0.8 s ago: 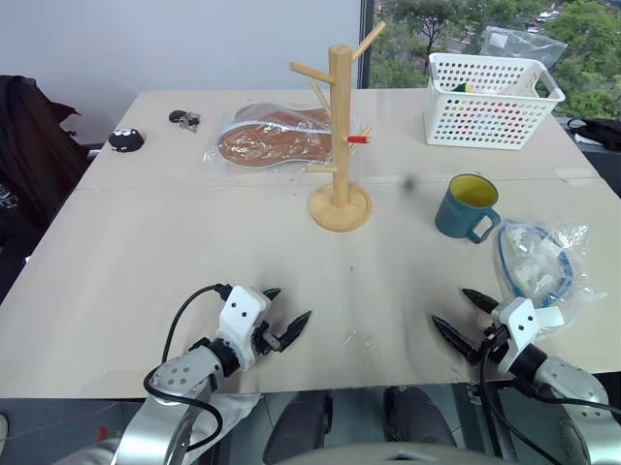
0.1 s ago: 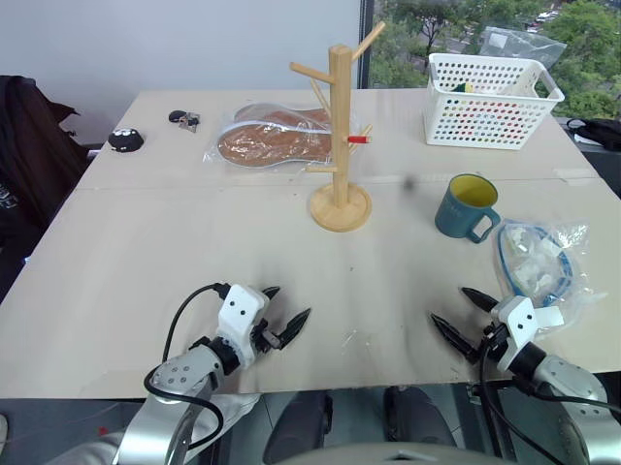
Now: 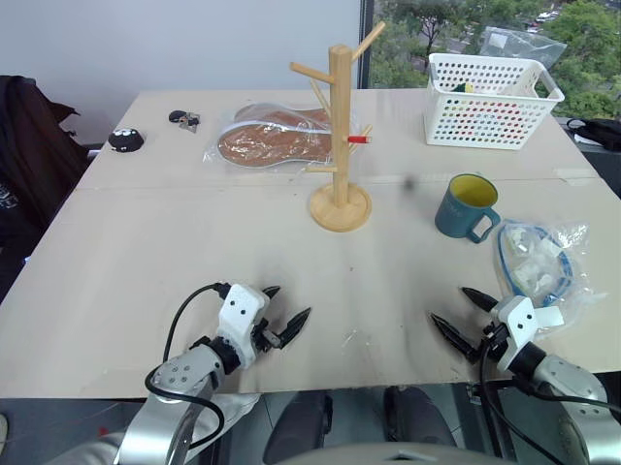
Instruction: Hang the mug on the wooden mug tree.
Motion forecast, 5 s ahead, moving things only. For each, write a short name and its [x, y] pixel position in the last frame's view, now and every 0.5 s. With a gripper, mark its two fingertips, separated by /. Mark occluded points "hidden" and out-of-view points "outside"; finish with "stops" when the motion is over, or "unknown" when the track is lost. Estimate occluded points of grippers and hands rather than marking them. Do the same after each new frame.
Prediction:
teal mug with yellow interior: [467, 206] [470, 207] [464, 204] [464, 204] [463, 201] [461, 197] [458, 202] [437, 201] [397, 186] [359, 172] [346, 173]
left gripper: [280, 286]/[311, 307] [304, 253]/[332, 280] [358, 226]/[381, 264] [357, 215]/[381, 254] [352, 205]/[376, 245] [348, 203]/[372, 242] [344, 201]/[369, 241] [310, 189]/[343, 220] [271, 178]/[312, 202] stops
right gripper: [430, 313]/[461, 287] [444, 291]/[481, 276] [483, 250]/[532, 252] [466, 239]/[512, 240] [464, 230]/[498, 231] [466, 221]/[488, 220] [473, 214]/[486, 209] [462, 198]/[468, 190] [421, 167]/[424, 159] [380, 146]/[382, 138] [367, 152]/[378, 122]

